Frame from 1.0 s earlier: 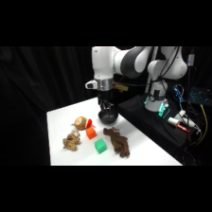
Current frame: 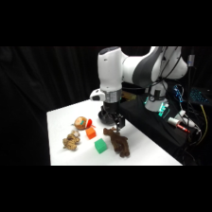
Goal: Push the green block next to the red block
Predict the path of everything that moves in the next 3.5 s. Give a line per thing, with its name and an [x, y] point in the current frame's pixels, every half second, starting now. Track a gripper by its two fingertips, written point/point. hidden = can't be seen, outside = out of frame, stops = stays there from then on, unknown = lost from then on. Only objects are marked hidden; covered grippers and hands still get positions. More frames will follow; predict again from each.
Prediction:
green block: [100, 146] [100, 146] [100, 146] [100, 146] [98, 143] [95, 139] [93, 135] [93, 135]
gripper: [107, 122]/[118, 130] [107, 135]/[120, 145] [104, 145]/[116, 158] [106, 153]/[118, 165] [104, 151]/[114, 163] [96, 141]/[104, 152] [95, 137]/[101, 147] [95, 131]/[103, 142]

